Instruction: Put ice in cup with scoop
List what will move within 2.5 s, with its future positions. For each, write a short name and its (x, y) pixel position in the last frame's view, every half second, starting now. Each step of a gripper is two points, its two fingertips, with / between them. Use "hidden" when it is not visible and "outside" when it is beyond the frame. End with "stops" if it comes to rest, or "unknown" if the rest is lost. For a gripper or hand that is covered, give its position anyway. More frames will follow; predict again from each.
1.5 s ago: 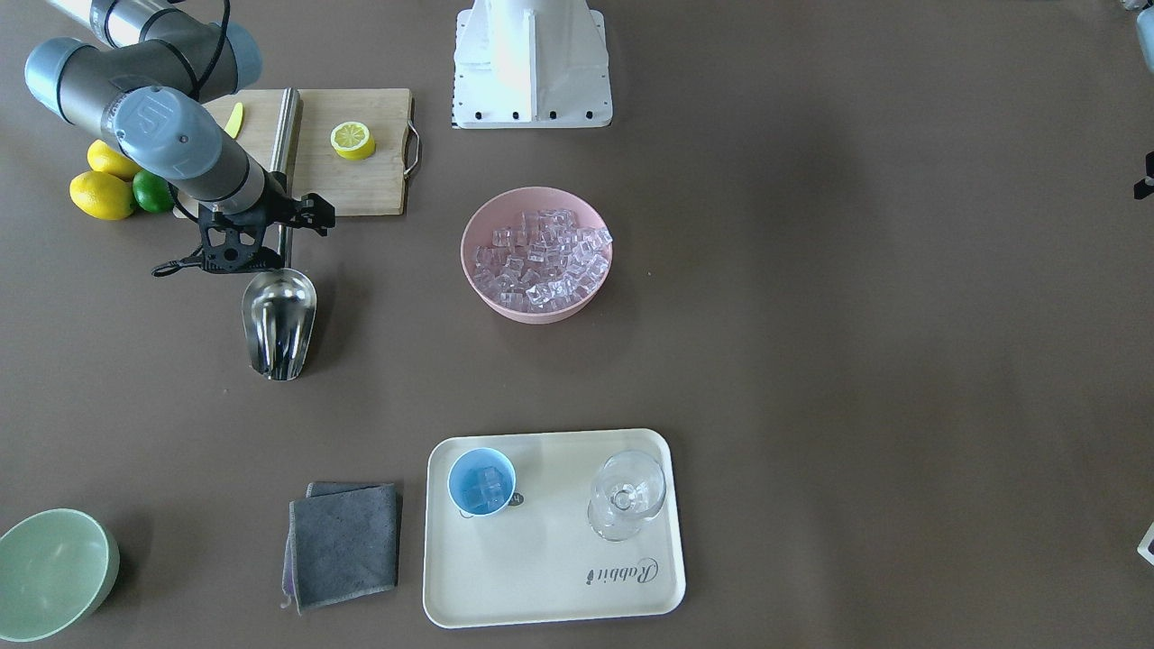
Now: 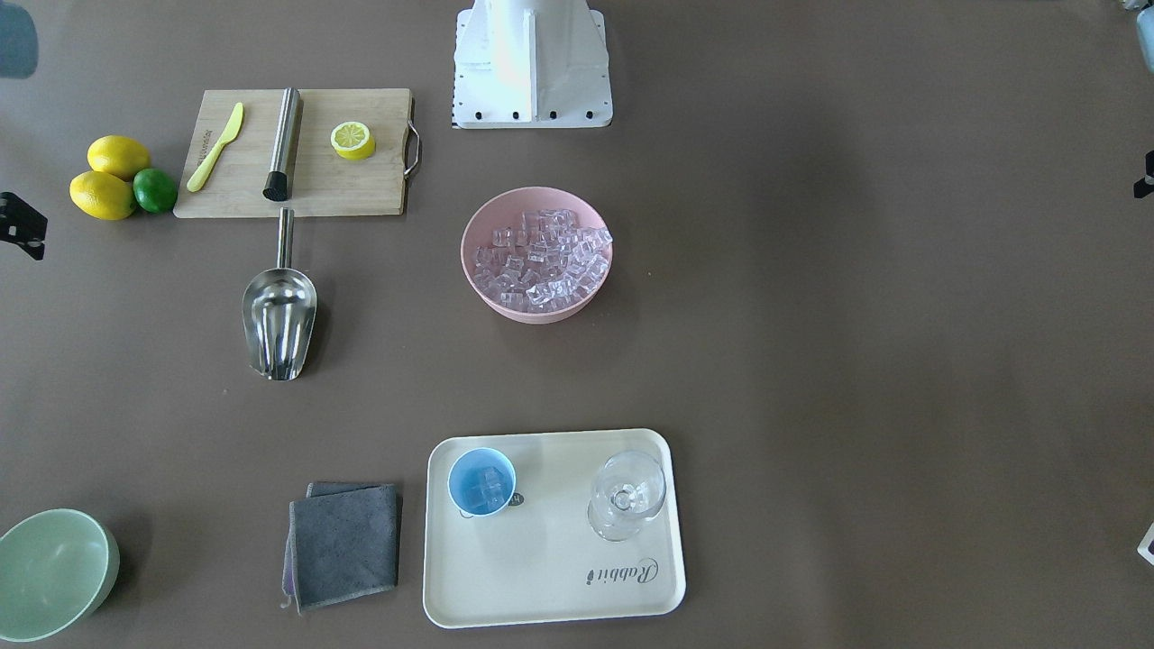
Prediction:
robot's right gripper: (46, 255)/outside outside outside stops

